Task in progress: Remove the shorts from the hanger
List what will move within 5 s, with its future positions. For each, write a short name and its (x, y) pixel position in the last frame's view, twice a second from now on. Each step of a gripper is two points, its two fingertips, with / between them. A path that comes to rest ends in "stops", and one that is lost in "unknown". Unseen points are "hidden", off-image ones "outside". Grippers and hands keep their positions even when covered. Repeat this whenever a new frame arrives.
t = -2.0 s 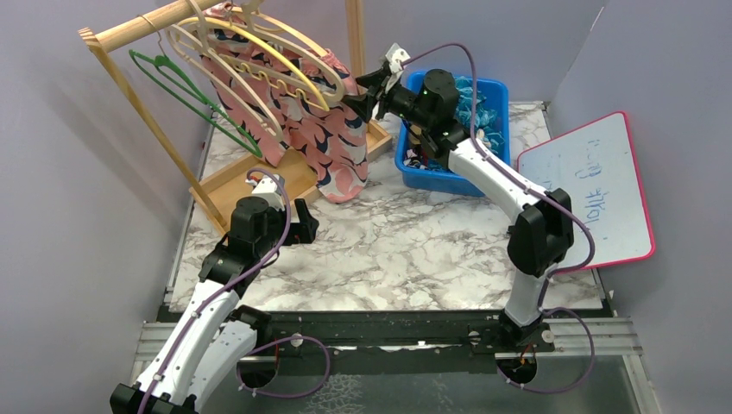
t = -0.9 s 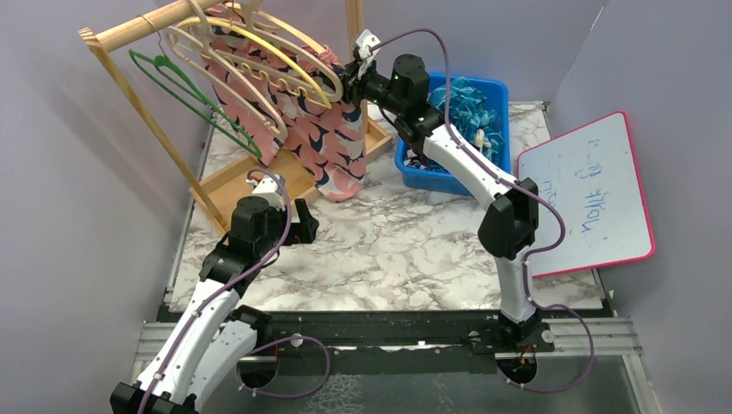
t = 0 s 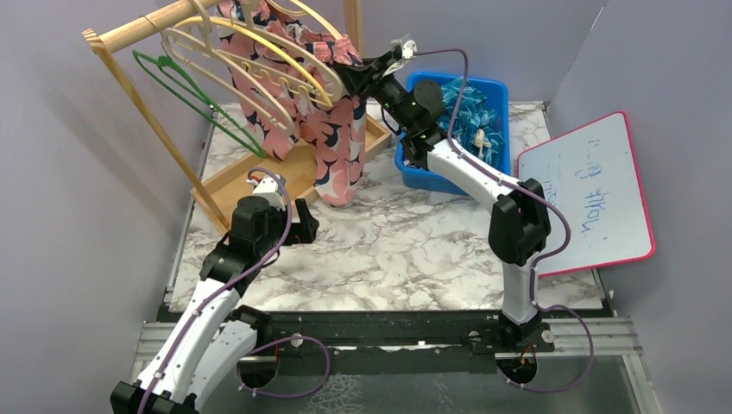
pink patterned shorts: (303, 91) (307, 90) (315, 93) (327, 133) (328, 148) (321, 151) (318, 151) (322, 148) (330, 148) (342, 171) (348, 197)
pale orange plastic hanger: (297, 27) (301, 26) (308, 32) (313, 113) (310, 141) (306, 145) (304, 142) (308, 139) (321, 148) (343, 182) (356, 209)
robot's left gripper: (285, 221)/(317, 222) (285, 221)/(317, 222) (285, 221)/(317, 222) (286, 222)/(318, 222) (286, 222)/(318, 222) (261, 220)/(295, 213) (238, 220)/(272, 207) (237, 220)/(271, 207) (238, 220)/(272, 207) (244, 218)/(278, 208) (249, 216)/(283, 207)
robot's right gripper: (334, 64)/(340, 60) (337, 54)/(343, 50) (342, 67)/(348, 62) (338, 97)/(349, 88) (342, 124)/(352, 117) (335, 186)/(349, 175) (302, 176)/(317, 158) (312, 175)/(318, 170) (336, 172)/(336, 171) (370, 231)/(370, 230) (387, 246)/(388, 245)

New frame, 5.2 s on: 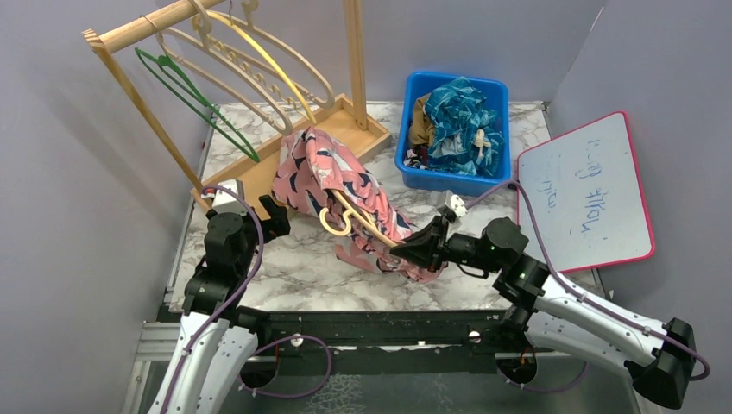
pink patterned shorts: (348, 200) (349, 209) (352, 220) (352, 221) (352, 221) (350, 223) (349, 224) (349, 227) (352, 234) (348, 237) (345, 241)
pale orange plastic hanger: (356, 209) (353, 217) (350, 229) (348, 225) (347, 221) (347, 223) (347, 224) (347, 228) (341, 221) (343, 227) (345, 233)
robot's left gripper: (249, 215)/(284, 207) (249, 215)/(283, 207) (284, 212)/(315, 215) (302, 208)/(326, 219) (324, 218)/(342, 224) (342, 209)/(360, 218) (346, 202)/(359, 210) (347, 208)/(354, 212) (334, 192)/(342, 196) (337, 198)/(346, 201) (336, 200)/(344, 203)
robot's right gripper: (391, 246)/(392, 245) (393, 257)/(393, 256) (380, 263)/(380, 263) (384, 252)/(384, 252) (382, 247)/(382, 247) (381, 245)/(381, 245) (380, 246)/(380, 246) (379, 248)/(379, 249) (398, 236)/(404, 226) (393, 244)/(400, 237) (401, 234)/(404, 232)

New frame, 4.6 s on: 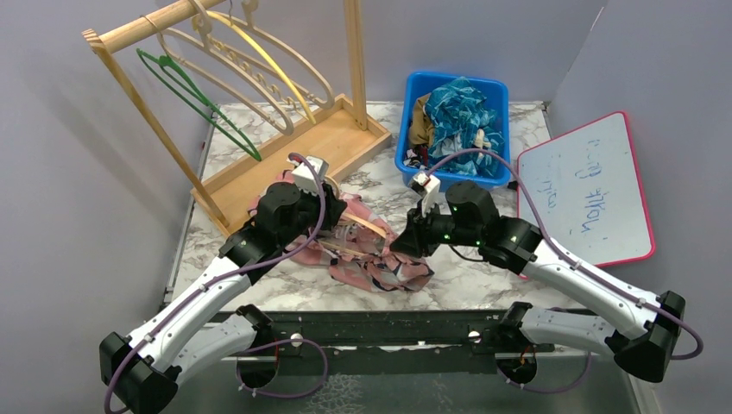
pink patterned shorts: (347, 238) (344, 243) (340, 249) (337, 254) (337, 254) (337, 251) (336, 247) (332, 249) (327, 253) (331, 256) (337, 257)
pale orange plastic hanger: (343, 229) (346, 235) (356, 244) (363, 251) (364, 249) (364, 242) (365, 235) (363, 233) (361, 235) (362, 237) (368, 237)
robot's left gripper: (337, 199)/(345, 202) (332, 202)/(340, 204) (318, 200)/(318, 200) (348, 218)/(359, 222) (363, 231)/(378, 237) (363, 233)/(377, 236) (367, 235)/(371, 236) (357, 205)/(361, 206) (350, 214)/(353, 215) (354, 219)/(355, 220) (356, 222)/(357, 223)
robot's right gripper: (393, 243)/(397, 239) (404, 232)/(407, 229) (417, 236)/(417, 236) (414, 283)/(432, 278) (403, 273)/(423, 267) (403, 273)/(422, 268) (405, 272)/(423, 268) (417, 253)/(428, 251) (404, 240)/(425, 234) (407, 223)/(416, 220) (422, 214)/(423, 214)

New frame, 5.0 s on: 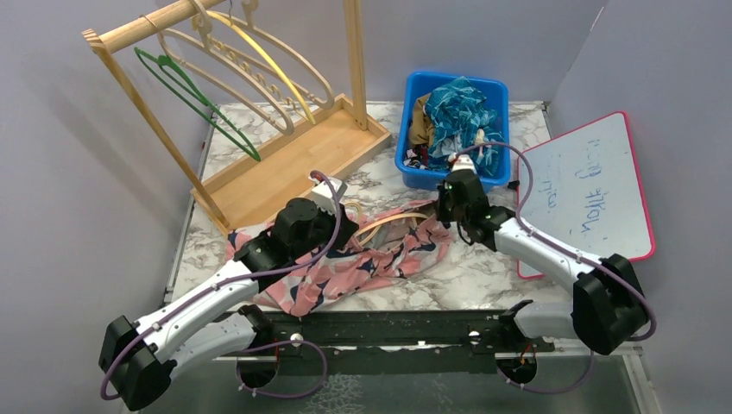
pink patterned shorts: (339, 256) (337, 266) (338, 269) (341, 266) (341, 269) (342, 270) (343, 271) (344, 269) (343, 269) (340, 273) (337, 267)
robot's left gripper: (356, 224)/(358, 225) (352, 229)/(353, 230) (349, 226)/(350, 227) (346, 224)/(347, 225) (353, 227)/(354, 227) (355, 222)/(360, 226) (359, 216)/(361, 217) (347, 207)/(349, 208) (352, 212)/(354, 214) (353, 216)/(355, 218) (330, 204)/(354, 219)
robot's right gripper: (436, 206)/(437, 205) (426, 234)/(428, 234) (423, 229)/(437, 227) (412, 219)/(426, 208) (388, 243)/(388, 225) (391, 244)/(390, 241) (389, 239)/(390, 237) (406, 230)/(425, 217) (401, 227)/(419, 210) (393, 245)/(394, 243) (426, 235)/(429, 232)

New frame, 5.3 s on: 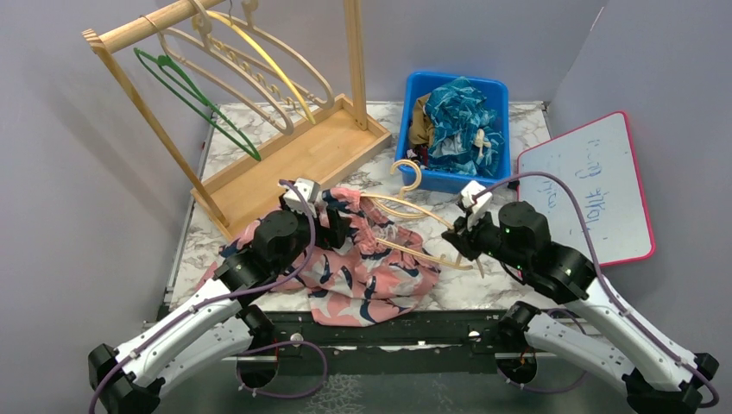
pink patterned shorts: (333, 260) (339, 240) (340, 249) stops
pale orange plastic hanger: (397, 223) (421, 202) (410, 221) (448, 201) (413, 177) (402, 170) (393, 179) (394, 176) (381, 179) (373, 177) (372, 179)
robot's left gripper: (318, 209)/(348, 218) (307, 223)/(336, 224) (312, 222)/(340, 221) (310, 218)/(340, 218) (339, 214)/(360, 211) (373, 204)/(392, 193) (394, 197)/(401, 191) (404, 188)/(405, 187) (389, 194)/(390, 193) (382, 187)/(383, 186) (384, 189)/(384, 188)
robot's right gripper: (445, 232)/(448, 229) (472, 217)/(476, 215) (459, 226)/(462, 223) (509, 217)/(512, 214) (465, 202)/(469, 200) (449, 200)/(452, 199) (438, 206)/(442, 204) (431, 218)/(444, 210) (430, 227)/(458, 217) (420, 237)/(432, 230) (422, 240)/(426, 236)

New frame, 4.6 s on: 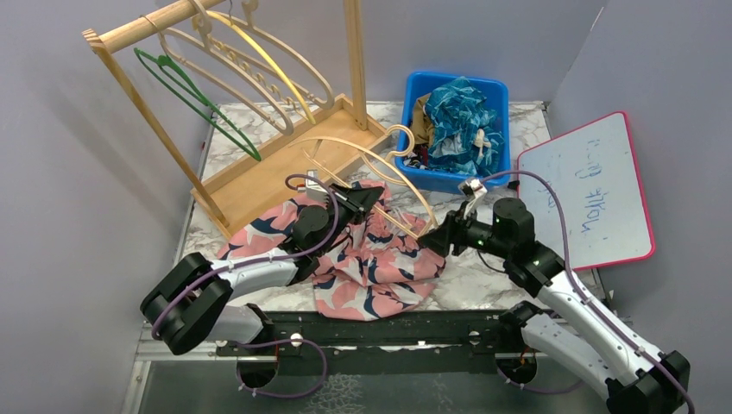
pale orange plastic hanger: (372, 176) (372, 180) (374, 151) (373, 114) (352, 79) (318, 48) (302, 40) (292, 38) (294, 42) (297, 45) (292, 52)
robot's left gripper: (382, 187)/(382, 186) (384, 189)/(384, 188) (382, 200)/(387, 186) (349, 205)/(363, 199) (301, 199)/(329, 199) (292, 206)/(326, 214) (289, 213)/(324, 223) (291, 215)/(325, 225) (292, 215)/(326, 225) (292, 215)/(327, 225) (284, 214)/(320, 223)
robot's right gripper: (419, 238)/(428, 232) (423, 240)/(427, 235) (423, 207)/(429, 204) (417, 161)/(423, 158) (400, 135)/(407, 131) (365, 95)/(371, 90) (342, 83)/(348, 78) (330, 84)/(336, 79) (319, 84)/(325, 79) (326, 104)/(340, 93) (378, 167)/(403, 152)

